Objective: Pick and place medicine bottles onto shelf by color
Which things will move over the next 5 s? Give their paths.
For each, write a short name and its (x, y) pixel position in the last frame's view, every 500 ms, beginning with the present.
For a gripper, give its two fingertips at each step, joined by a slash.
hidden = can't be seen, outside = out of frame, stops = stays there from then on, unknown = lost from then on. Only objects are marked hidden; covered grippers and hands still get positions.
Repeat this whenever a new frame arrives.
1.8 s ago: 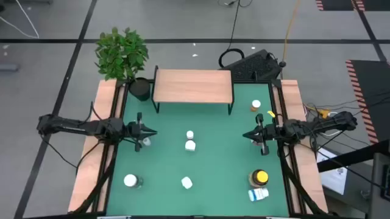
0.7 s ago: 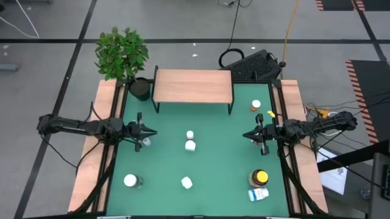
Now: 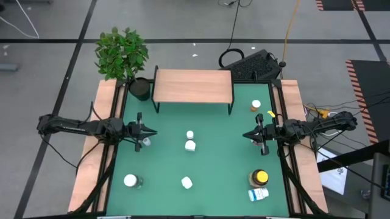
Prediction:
robot's left gripper: (158, 133)/(157, 134) (158, 133)/(157, 134) (158, 133)/(157, 134) (158, 130)/(158, 131) (154, 123)/(154, 125) (151, 111)/(151, 112) (153, 112)/(154, 114) (153, 112)/(153, 113) (154, 112)/(154, 114) (152, 111)/(153, 112) (151, 108)/(154, 113)
robot's right gripper: (242, 136)/(242, 136) (242, 136)/(242, 136) (242, 136)/(242, 136) (245, 125)/(245, 124) (247, 113)/(250, 107) (259, 128)/(261, 120) (252, 129)/(254, 118) (247, 125)/(249, 112) (259, 137)/(261, 124) (260, 135)/(263, 122) (261, 138)/(265, 126)

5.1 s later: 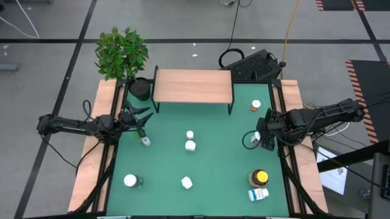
white bottle with purple label: (258, 137) (252, 133) (229, 94) (224, 68) (225, 69) (224, 71) (221, 69) stops
robot's right gripper: (262, 138)/(265, 126) (255, 133)/(257, 124) (233, 96)/(235, 85) (228, 69)/(230, 59) (227, 69)/(230, 60) (227, 72)/(229, 62) (225, 71)/(228, 59) (232, 69)/(236, 56) (238, 90)/(243, 78) (238, 119)/(242, 106) (259, 161)/(263, 149)

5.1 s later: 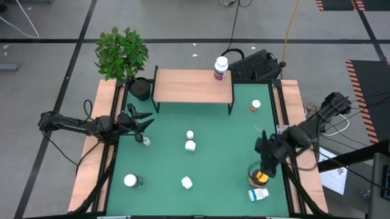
amber bottle with yellow cap: (258, 178) (258, 178) (258, 178) (258, 177) (258, 176) (247, 150) (236, 124) (225, 102) (221, 86) (224, 84) (224, 87)
robot's right gripper: (262, 167)/(266, 155) (263, 175)/(271, 165) (261, 180)/(268, 169) (260, 182)/(266, 170) (260, 176)/(262, 168) (252, 159)/(253, 150) (240, 130)/(239, 121) (230, 104)/(230, 94) (226, 88)/(226, 79) (228, 87)/(228, 77) (228, 87)/(228, 77)

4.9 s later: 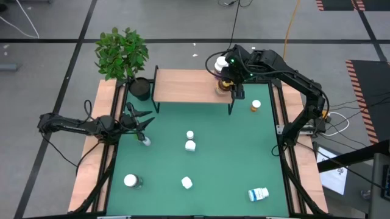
robot's right gripper: (228, 87)/(228, 77) (228, 85)/(229, 75) (235, 83)/(238, 73) (233, 96)/(235, 90) (231, 107)/(232, 105) (229, 115)/(229, 115) (228, 99)/(228, 99) (226, 94)/(226, 94) (224, 90)/(224, 90) stops

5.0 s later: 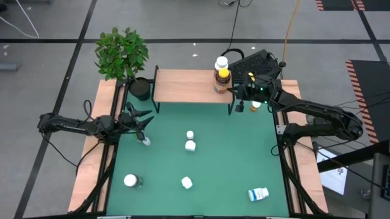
small square white bottle: (190, 147) (190, 147) (190, 147) (190, 147) (190, 147) (190, 147) (190, 147) (190, 147) (190, 147) (190, 147) (198, 133)
robot's right gripper: (227, 89)/(227, 89) (223, 90)/(223, 90) (221, 88)/(221, 88) (221, 85)/(221, 85) (221, 85)/(221, 85) (223, 85)/(223, 85) (233, 116)/(233, 112) (208, 138)/(208, 128) (189, 146)/(189, 135) (187, 151)/(187, 140) (188, 149)/(188, 141)

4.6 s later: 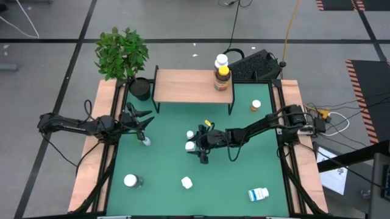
small square white bottle: (190, 147) (200, 130) (209, 113) (217, 98) (221, 93) stops
robot's left gripper: (153, 112)/(155, 117) (153, 112)/(155, 117) (153, 112)/(155, 117) (153, 112)/(155, 117) (153, 112)/(155, 117) (153, 112)/(155, 117) (153, 112)/(155, 117) (152, 111)/(155, 116) (153, 113)/(155, 118) (166, 115)/(168, 121) (173, 121)/(174, 132)
robot's right gripper: (187, 151)/(188, 141) (189, 148)/(189, 141) (204, 130)/(203, 122) (216, 100)/(216, 92) (219, 96)/(220, 88) (219, 96)/(220, 88) (220, 94)/(221, 85) (220, 95)/(221, 86) (214, 129)/(213, 119) (215, 138)/(216, 128) (212, 135)/(214, 127)

